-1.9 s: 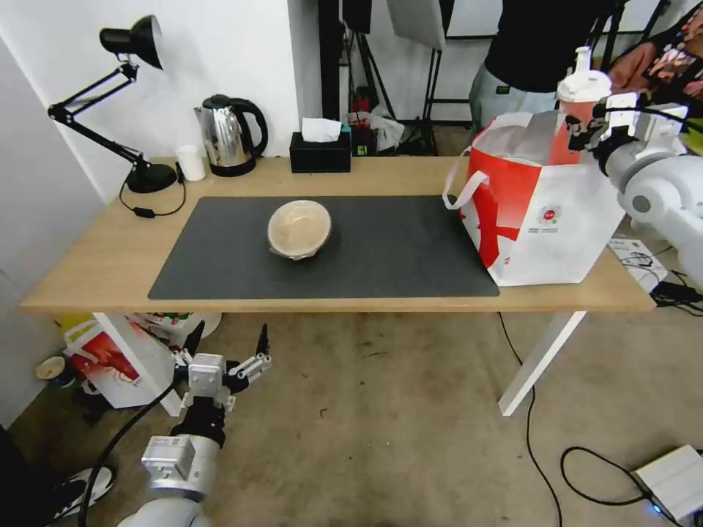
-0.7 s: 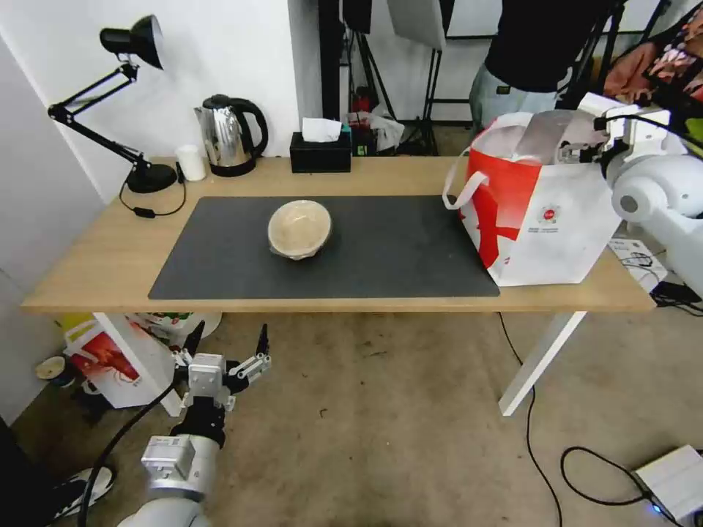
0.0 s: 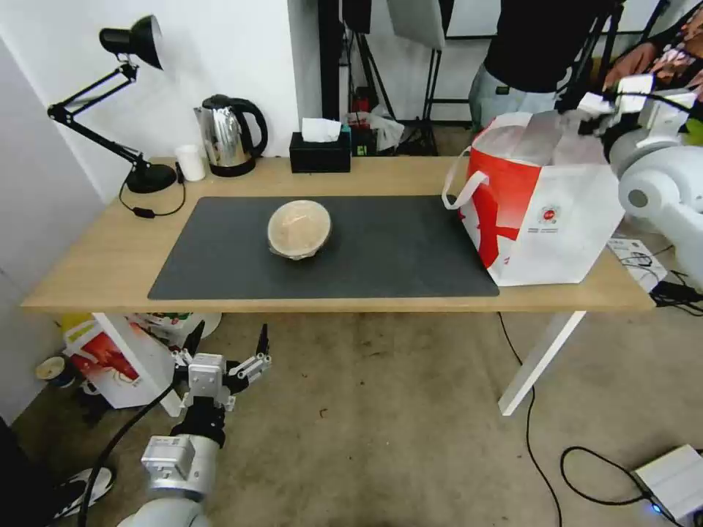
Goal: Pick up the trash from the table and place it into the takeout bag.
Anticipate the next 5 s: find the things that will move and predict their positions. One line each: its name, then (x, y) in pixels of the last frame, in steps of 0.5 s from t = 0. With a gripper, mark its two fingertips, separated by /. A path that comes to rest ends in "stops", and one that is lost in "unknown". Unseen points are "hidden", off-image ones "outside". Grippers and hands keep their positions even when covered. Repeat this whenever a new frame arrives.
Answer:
robot's right gripper: (620, 87)/(557, 94) (590, 0)/outside (513, 74)/(448, 77) (470, 168)/(406, 184) (481, 218)/(413, 234) (511, 246)/(437, 259) (515, 281)/(441, 289) (520, 307)/(448, 309) (509, 320)/(440, 323) (500, 332)/(435, 334) (492, 334)/(428, 337)

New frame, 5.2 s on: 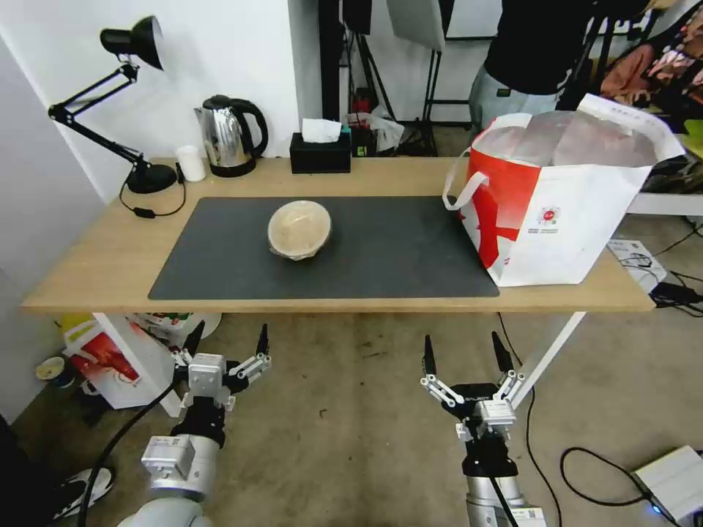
robot's left gripper: (205, 324)/(265, 327) (205, 324)/(265, 327) (205, 324)/(265, 327) (205, 324)/(265, 327) (162, 300)/(233, 292) (88, 294)/(169, 268) (125, 299)/(181, 269) (148, 299)/(194, 268) (191, 282)/(220, 249) (219, 272)/(242, 238) (238, 244)/(258, 210)

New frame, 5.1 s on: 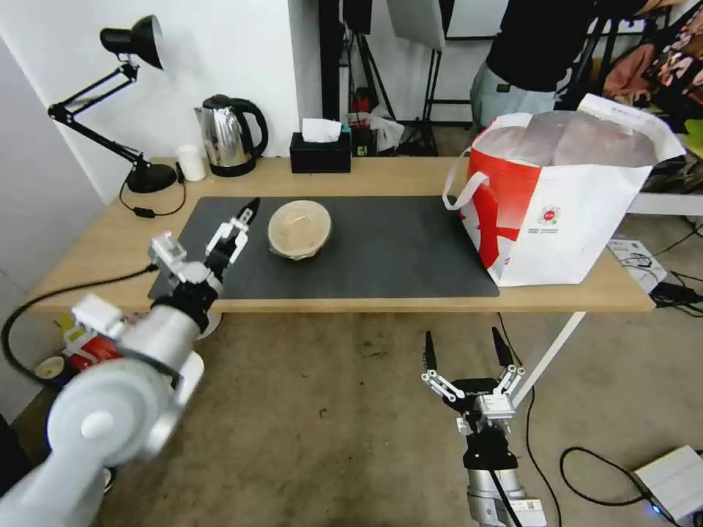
robot's left gripper: (242, 235)/(260, 201) (255, 214)/(267, 177) (228, 229)/(246, 193) (216, 244)/(236, 208) (219, 252)/(238, 216) (230, 253)/(249, 218) (246, 252)/(265, 218) (259, 251)/(279, 218) (269, 253)/(289, 221) (271, 253)/(290, 221) (275, 252)/(294, 221)

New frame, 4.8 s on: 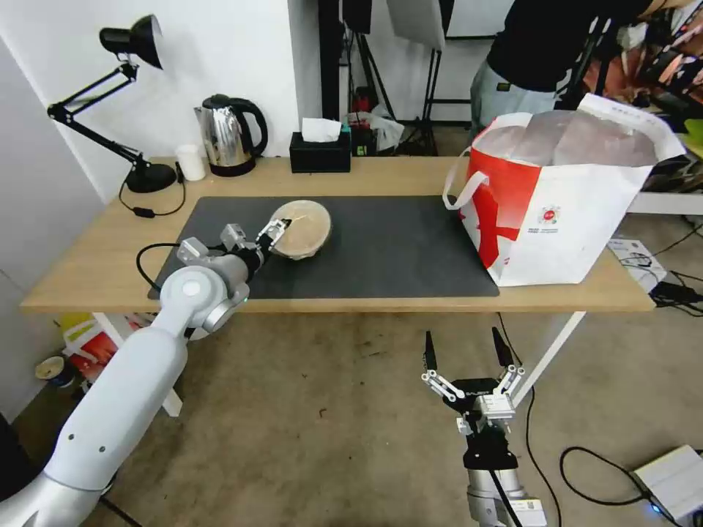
beige takeout bowl: (299, 229) (299, 229) (303, 227) (312, 223) (314, 220) (310, 197) (317, 139) (356, 78) (453, 37) (513, 48) (540, 76)
robot's left gripper: (273, 254)/(292, 222) (280, 251)/(299, 219) (289, 247)/(304, 224) (293, 236)/(296, 230) (291, 234)/(291, 234) (280, 221)/(281, 221) (286, 151)/(286, 150) (318, 98)/(318, 98) (415, 44)/(415, 44) (471, 64)/(471, 64) (497, 89)/(497, 88)

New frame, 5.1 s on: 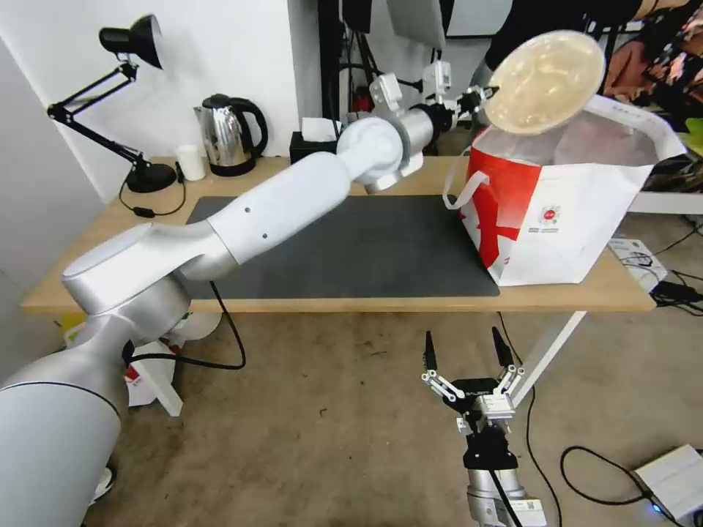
beige takeout bowl: (544, 82) (558, 108) (557, 128) (550, 137) hidden hidden hidden hidden hidden hidden hidden
robot's left gripper: (498, 95)/(498, 95) (513, 116)/(513, 115) (516, 132)/(516, 132) (510, 140)/(510, 140) (512, 147)/(518, 146) (497, 142)/(530, 138) (471, 86)/(523, 71) (361, 11)/outside (223, 68)/(273, 71) (190, 172)/(241, 175) (147, 209)/(211, 213)

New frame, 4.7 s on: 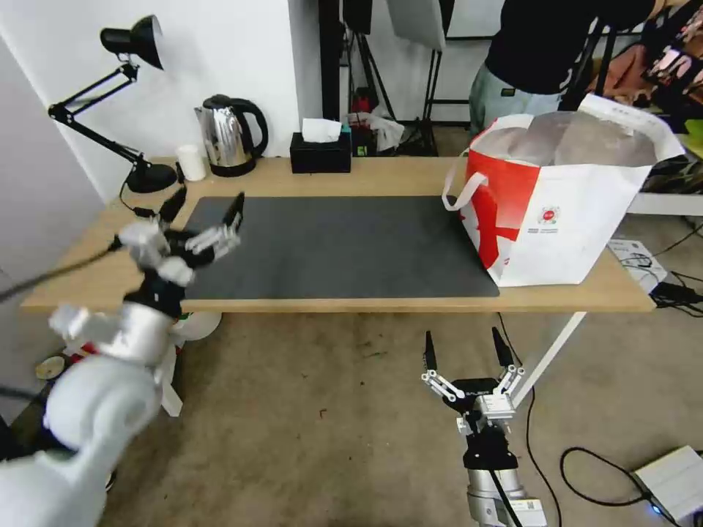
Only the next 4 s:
robot's left gripper: (180, 202)/(237, 208) (145, 216)/(213, 222) (172, 260)/(241, 263) (162, 298)/(231, 291) (166, 329)/(234, 318) (184, 343)/(248, 333) (201, 350)/(262, 343) (201, 343)/(261, 342) (199, 336)/(260, 335)

